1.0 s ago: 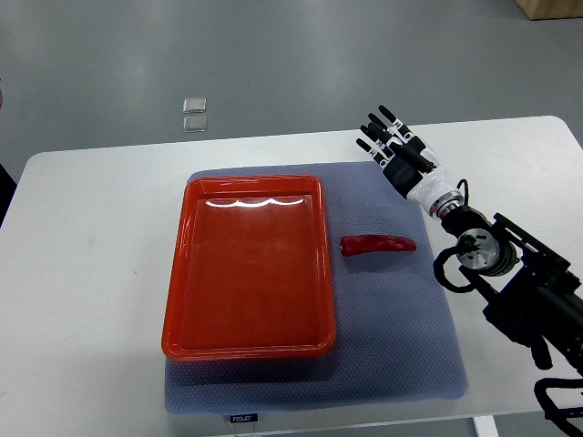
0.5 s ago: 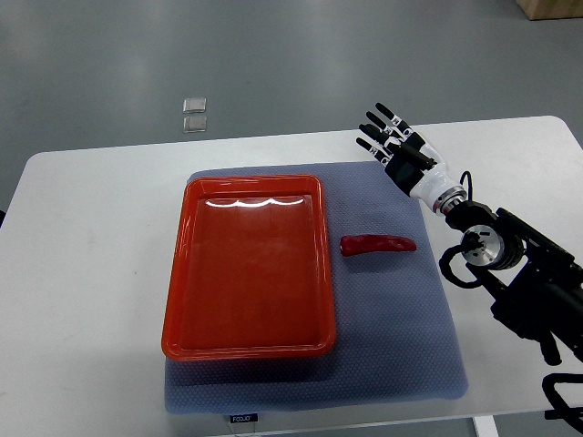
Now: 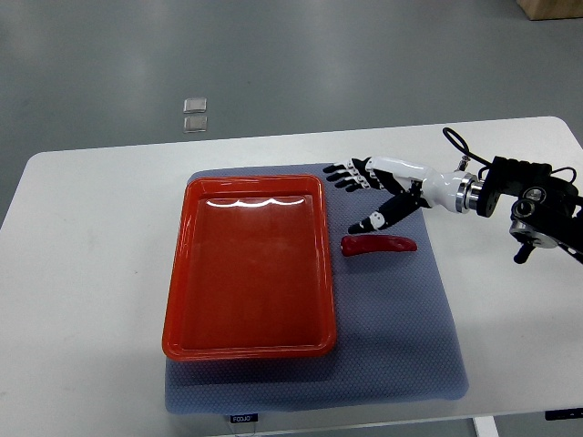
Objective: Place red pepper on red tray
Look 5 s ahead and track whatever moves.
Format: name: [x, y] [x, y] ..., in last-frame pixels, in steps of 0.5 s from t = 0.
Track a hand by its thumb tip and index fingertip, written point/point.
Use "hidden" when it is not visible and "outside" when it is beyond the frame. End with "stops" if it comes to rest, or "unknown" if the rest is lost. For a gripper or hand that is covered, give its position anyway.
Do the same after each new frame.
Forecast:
red pepper: [377, 244] [377, 244] [377, 244] [380, 229] [387, 190] [368, 152] [261, 181] [255, 227] [271, 239] [274, 243] [274, 243]
black and white robot hand: [351, 229]/[324, 169] [379, 267]/[346, 211] [376, 261]/[349, 223] [376, 242]/[354, 216] [382, 203]/[361, 184] [365, 166]/[342, 148] [261, 196]/[237, 181] [251, 239]/[230, 225] [268, 251]/[247, 238] [265, 249]/[234, 218] [262, 136]/[260, 92]

